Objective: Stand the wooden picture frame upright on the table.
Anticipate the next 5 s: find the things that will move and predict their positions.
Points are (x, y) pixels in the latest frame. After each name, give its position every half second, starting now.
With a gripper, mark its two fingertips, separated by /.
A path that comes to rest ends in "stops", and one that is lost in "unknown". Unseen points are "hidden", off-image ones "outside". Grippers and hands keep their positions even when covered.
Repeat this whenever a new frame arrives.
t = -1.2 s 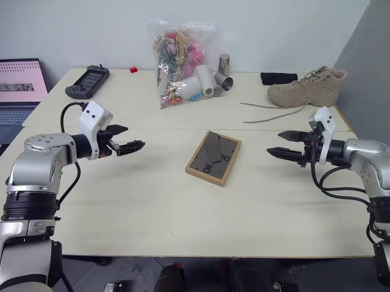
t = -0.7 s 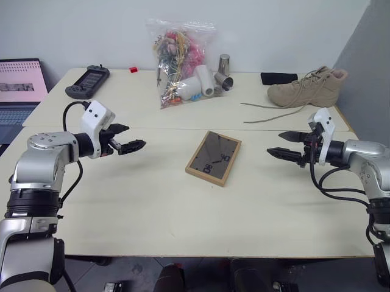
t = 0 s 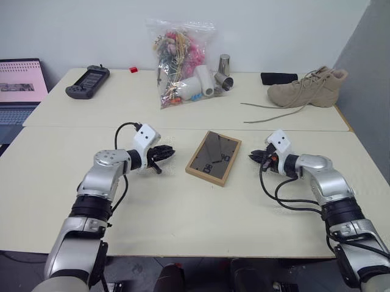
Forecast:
wooden picture frame: (214, 158) (212, 159) (212, 161) (204, 167) (196, 174) (193, 180) (192, 181) (192, 181) (189, 179) (188, 174) (193, 156)
left gripper: (175, 151)/(172, 148) (188, 161)/(186, 160) (183, 167)/(182, 166) (179, 171)/(178, 170) (172, 169)/(170, 167) (159, 158)/(154, 154) (163, 169)/(157, 167) (175, 184)/(169, 187) (183, 185)/(176, 188) (186, 184)/(181, 187) (188, 169)/(184, 172)
right gripper: (249, 156)/(251, 153) (237, 149)/(238, 148) (236, 153)/(237, 152) (226, 160)/(226, 159) (222, 167)/(222, 165) (231, 171)/(232, 170) (230, 176)/(230, 175) (222, 181)/(222, 179) (214, 185)/(214, 183) (216, 182)/(217, 181) (222, 159)/(226, 153)

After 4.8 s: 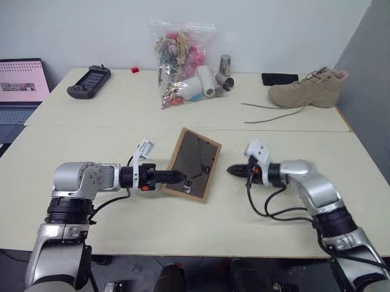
wooden picture frame: (192, 165) (196, 143) (197, 141) (195, 145) (193, 148) (199, 157) (203, 164) (204, 164) (210, 153) (211, 125) (210, 137)
left gripper: (186, 176)/(182, 179) (190, 158)/(186, 162) (193, 158)/(188, 161) (191, 159)/(187, 163) (189, 161)/(185, 166) (194, 169)/(190, 173) (199, 176)/(195, 181) (195, 173)/(190, 179) (174, 159)/(164, 166) (171, 155)/(150, 142) (183, 162)/(163, 145)
right gripper: (227, 170)/(227, 169) (214, 143)/(223, 130) (188, 149)/(204, 131) (213, 156)/(225, 134) (237, 162)/(246, 136) (233, 156)/(238, 131) (218, 163)/(212, 142) (217, 159)/(213, 149) (223, 154)/(220, 144) (215, 142)/(221, 132) (214, 153)/(219, 147)

